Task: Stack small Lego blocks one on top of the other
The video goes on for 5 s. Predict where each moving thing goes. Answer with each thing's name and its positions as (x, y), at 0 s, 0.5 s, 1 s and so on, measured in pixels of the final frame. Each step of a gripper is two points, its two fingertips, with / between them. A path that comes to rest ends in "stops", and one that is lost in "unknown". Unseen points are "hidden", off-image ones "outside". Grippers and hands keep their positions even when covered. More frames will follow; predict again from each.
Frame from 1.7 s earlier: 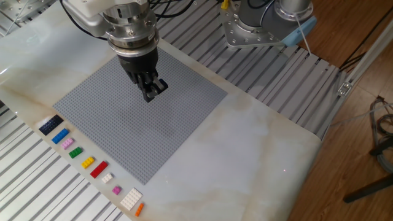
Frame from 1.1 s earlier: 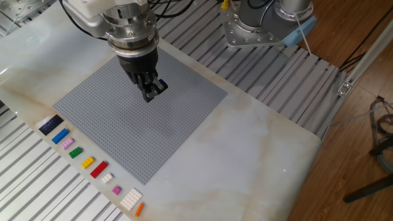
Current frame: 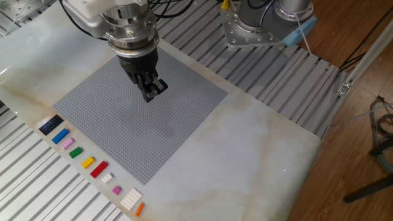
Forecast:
gripper: (148, 97)/(148, 96) (148, 97)/(148, 96) (148, 97)/(148, 96) (148, 96)/(147, 96) (147, 100)/(147, 100) (143, 107)/(143, 107) (142, 106)/(141, 106) (143, 103)/(143, 103) (146, 104)/(146, 104) (142, 111)/(141, 111) (141, 109)/(140, 108)

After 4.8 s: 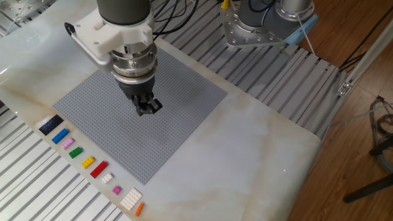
gripper: (141, 111)/(141, 111) (139, 110)/(139, 110) (140, 109)/(140, 109) (137, 108)/(137, 108) (130, 107)/(130, 107) (126, 104)/(125, 104) (126, 103)/(125, 103) (129, 101)/(128, 101) (133, 101)/(132, 101) stops

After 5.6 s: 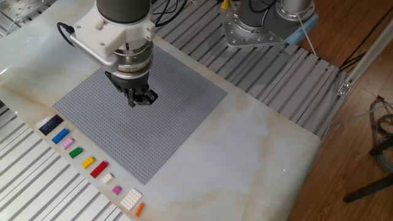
gripper: (133, 102)/(132, 101) (133, 102)/(132, 101) (132, 101)/(132, 101) (132, 101)/(132, 101) (131, 103)/(131, 103) (129, 97)/(128, 97) (131, 96)/(131, 96) (136, 96)/(135, 96) (136, 95)/(136, 94) (133, 89)/(133, 89) (119, 83)/(119, 83)

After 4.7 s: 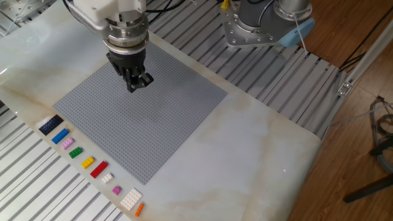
gripper: (132, 89)/(132, 89) (111, 79)/(110, 79) (92, 70)/(92, 70) (93, 68)/(92, 68) (89, 72)/(88, 72) (67, 87)/(66, 87) (62, 101)/(62, 101) (58, 105)/(57, 105) (39, 101)/(38, 101) (27, 104)/(27, 104) (33, 117)/(33, 117)

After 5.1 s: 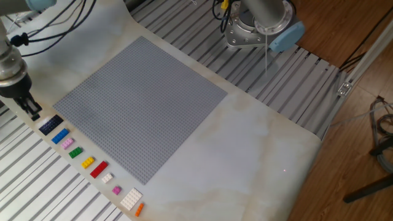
gripper: (35, 119)/(35, 119) (38, 119)/(38, 119) (42, 117)/(42, 117) (46, 123)/(42, 118) (51, 127)/(42, 119) (51, 128)/(40, 119) (52, 130)/(41, 121) (53, 130)/(43, 122) stops

